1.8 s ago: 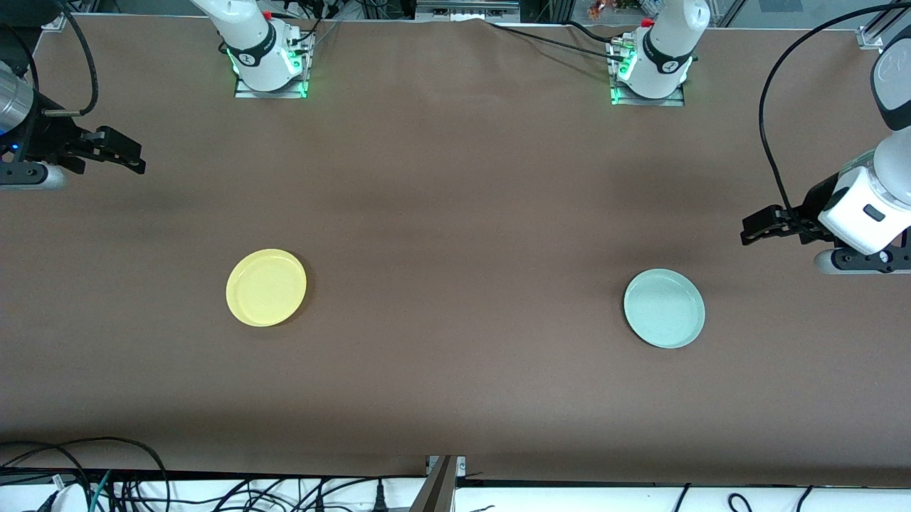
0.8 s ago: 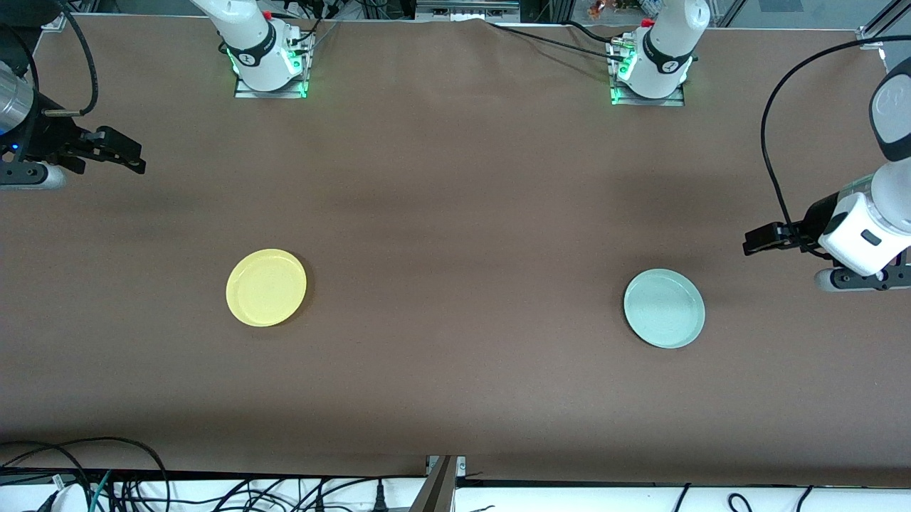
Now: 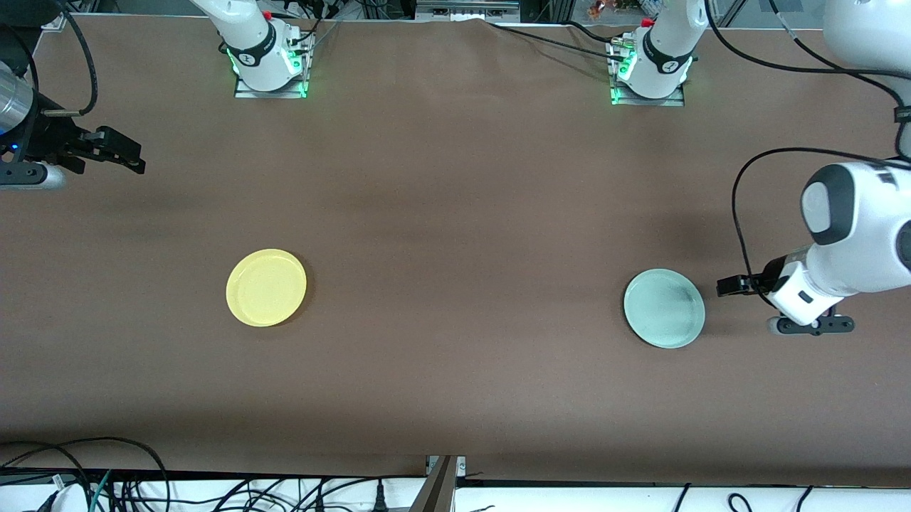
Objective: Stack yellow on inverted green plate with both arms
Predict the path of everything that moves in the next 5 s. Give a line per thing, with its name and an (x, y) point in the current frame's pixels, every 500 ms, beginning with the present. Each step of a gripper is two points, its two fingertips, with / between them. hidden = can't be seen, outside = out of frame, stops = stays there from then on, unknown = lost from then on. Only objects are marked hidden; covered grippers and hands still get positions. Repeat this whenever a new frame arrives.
green plate: (665, 309) (665, 309) (665, 309) (665, 309) (665, 309) (665, 309) (664, 309) (660, 309) (645, 321) (620, 333) (594, 336)
robot's left gripper: (719, 291)/(762, 290) (696, 285)/(734, 284) (683, 286)/(719, 285) (678, 289)/(713, 289) (672, 289)/(702, 290) (677, 292)/(706, 294) (681, 295)/(699, 296) (692, 301)/(693, 302) (682, 332)/(683, 332) (659, 355)/(660, 356) (619, 361)/(620, 362)
robot's right gripper: (85, 168)/(141, 169) (84, 168)/(140, 169) (84, 168)/(139, 169) (84, 168)/(140, 169) (85, 168)/(141, 169) (85, 168)/(141, 169) (86, 168)/(141, 168) (86, 169)/(142, 168) (90, 169)/(146, 168) (102, 169)/(157, 167) (108, 167)/(163, 164)

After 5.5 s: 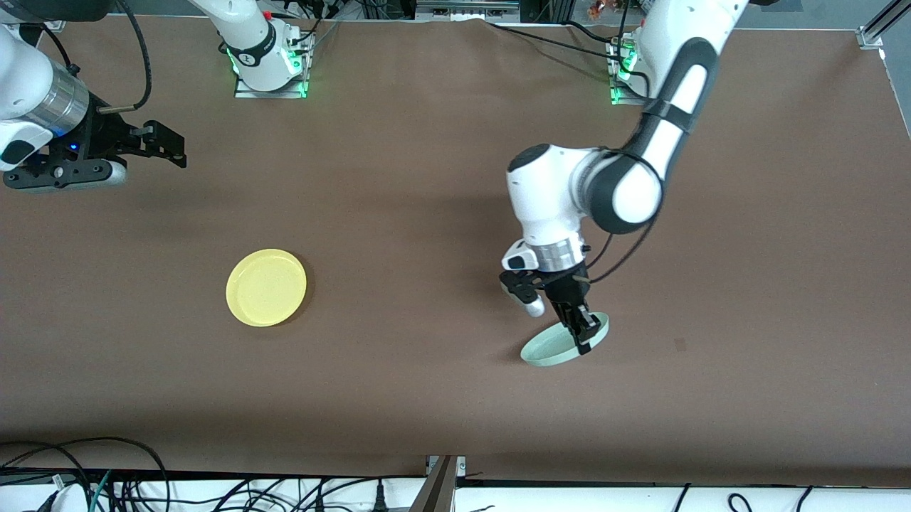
green plate: (565, 340) (542, 324) (527, 310) (513, 299) (493, 284) (482, 273) stops
robot's left gripper: (585, 352)/(586, 352) (554, 327)/(554, 328) (533, 306)/(534, 306) (517, 287)/(517, 287) (489, 264)/(490, 264) (460, 237)/(473, 239) (442, 228)/(474, 229) (481, 253)/(526, 255) (582, 274)/(633, 267) (710, 277)/(761, 269) (757, 239)/(812, 240)
robot's right gripper: (127, 168)/(182, 162) (127, 168)/(182, 162) (131, 168)/(186, 162) (137, 167)/(191, 161) (138, 167)/(193, 160) (139, 167)/(194, 160) (140, 169)/(194, 162) (169, 217)/(217, 212) (174, 277)/(213, 279) (212, 281)/(235, 283) (225, 285)/(227, 285)

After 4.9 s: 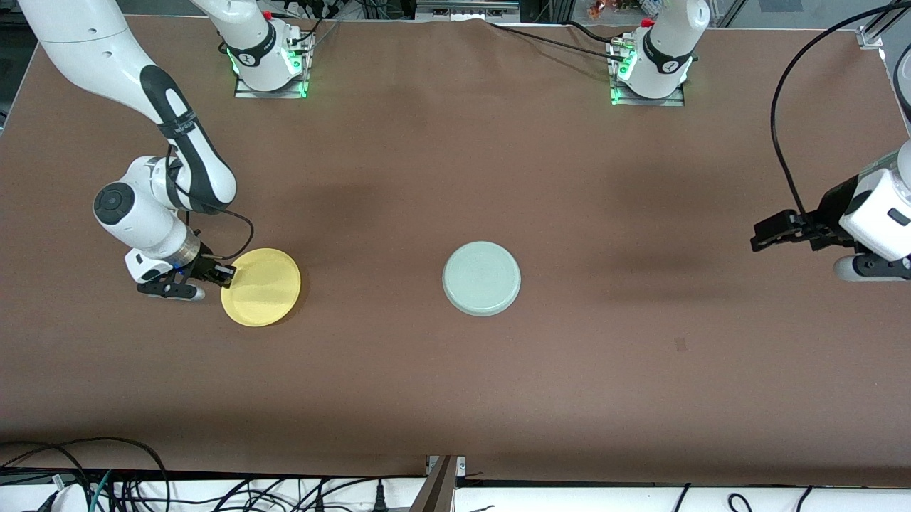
yellow plate: (260, 287) (289, 296) (381, 293) (450, 287) (481, 282) (482, 279) stops
robot's left gripper: (753, 246)/(807, 246) (756, 230)/(809, 227) stops
robot's right gripper: (224, 284)/(226, 284) (249, 285)/(250, 285) (336, 279)/(337, 279) (421, 272)/(422, 272) (450, 265)/(451, 265) (450, 263)/(450, 263) (449, 257)/(450, 257) (445, 248)/(452, 251) (414, 243)/(446, 259) (328, 211)/(373, 226) (204, 194)/(255, 203)

